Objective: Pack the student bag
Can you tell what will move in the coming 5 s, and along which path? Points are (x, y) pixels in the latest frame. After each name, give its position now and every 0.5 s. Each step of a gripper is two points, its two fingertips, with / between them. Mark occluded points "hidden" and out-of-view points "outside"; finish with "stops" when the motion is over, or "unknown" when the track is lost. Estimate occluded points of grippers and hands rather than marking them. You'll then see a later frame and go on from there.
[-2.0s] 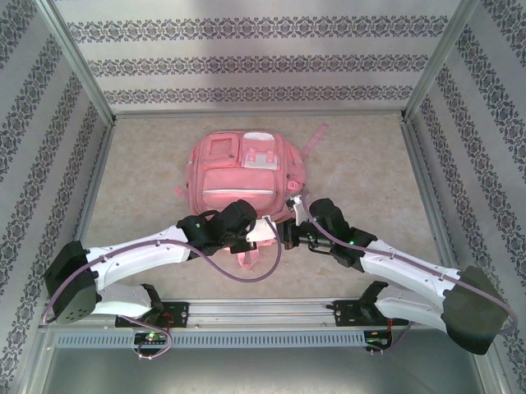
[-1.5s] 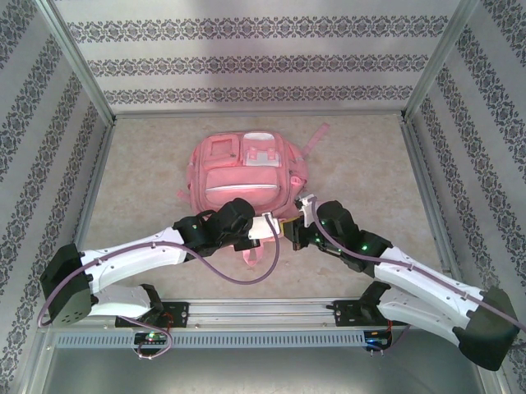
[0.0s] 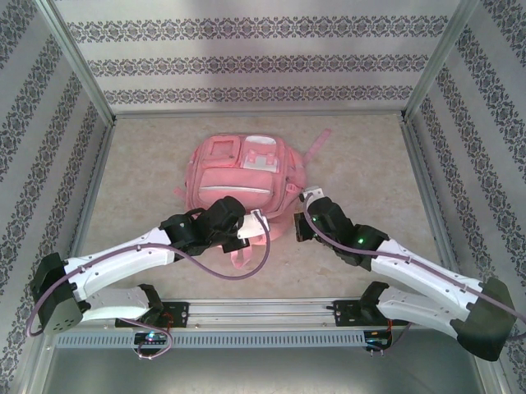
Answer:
pink backpack: (245, 188) (243, 189) (238, 190) (231, 193) (224, 196) stops
robot's left gripper: (249, 226)/(249, 226) (246, 230)/(247, 230) (239, 238)/(239, 239) (229, 243)/(229, 243) (231, 246)/(231, 247) (231, 246)/(232, 247) (232, 247)/(232, 247) (232, 246)/(232, 247) (234, 245)/(234, 245) (234, 247)/(234, 247) (237, 247)/(237, 248)
robot's right gripper: (296, 215)/(297, 215) (291, 218)/(292, 217) (266, 226)/(271, 224) (241, 221)/(248, 220) (260, 224)/(265, 220) (249, 252)/(255, 245) (243, 251)/(249, 244) (246, 245)/(247, 244) (249, 239)/(250, 238) (276, 225)/(277, 225) (254, 250)/(261, 240)

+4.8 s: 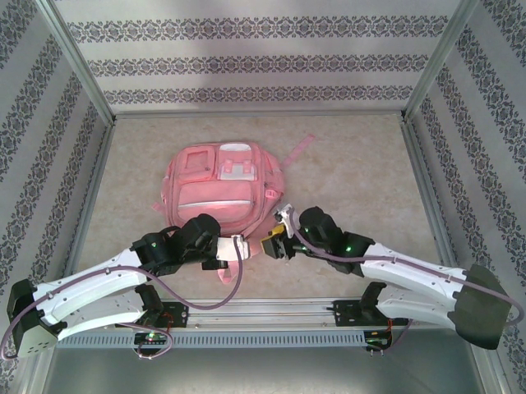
pink backpack: (223, 199) (223, 201) (223, 201) (224, 201) (227, 204) stops
robot's left gripper: (236, 246)/(236, 246) (238, 248)/(238, 248) (238, 248)/(238, 248) (238, 247)/(238, 248) (246, 242)/(246, 243) stops
robot's right gripper: (261, 242)/(269, 234) (249, 248)/(256, 237) (247, 251)/(253, 241) (248, 245)/(248, 244) (258, 243)/(258, 242) (260, 248)/(260, 248) (261, 249)/(261, 248) (260, 250)/(261, 248) (261, 251)/(261, 251) (261, 245)/(262, 245) (262, 245)/(262, 245)

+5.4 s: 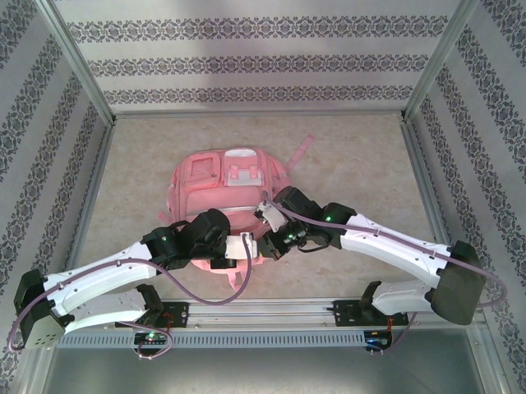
pink backpack: (228, 209) (228, 209) (228, 208) (228, 207) (229, 206) (233, 204) (237, 204) (239, 204) (240, 204) (236, 205) (229, 207)
robot's left gripper: (246, 248)/(246, 248) (244, 250)/(244, 250) (245, 243)/(245, 243) (247, 246)/(247, 246) (250, 238)/(251, 239) (256, 229)/(258, 242) (247, 237)/(254, 260) (259, 244)/(259, 245) (257, 242)/(257, 243) (245, 235)/(245, 236) (217, 236)/(218, 237)
robot's right gripper: (258, 251)/(259, 251) (253, 254)/(254, 253) (262, 239)/(262, 239) (255, 246)/(255, 246) (267, 233)/(267, 233) (278, 233)/(278, 233) (296, 230)/(296, 230) (294, 230)/(294, 230) (278, 247)/(279, 247) (297, 222)/(298, 222) (294, 209)/(295, 209)

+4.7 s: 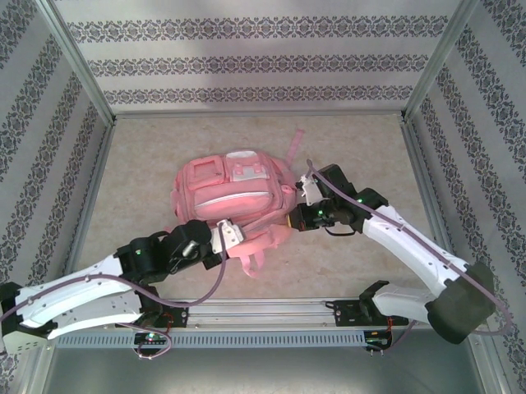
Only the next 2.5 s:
pink backpack: (233, 206) (227, 207) (228, 209) (236, 204) (240, 205) (244, 205)
robot's left gripper: (233, 235)/(233, 235) (217, 238)/(217, 239) (237, 247)/(237, 247) (266, 216)/(282, 246) (133, 194)/(165, 189) (149, 192)/(178, 189)
robot's right gripper: (291, 222)/(291, 222) (293, 202)/(297, 204) (309, 183)/(326, 186) (315, 191)/(344, 194) (333, 179)/(365, 179) (352, 185)/(380, 189)

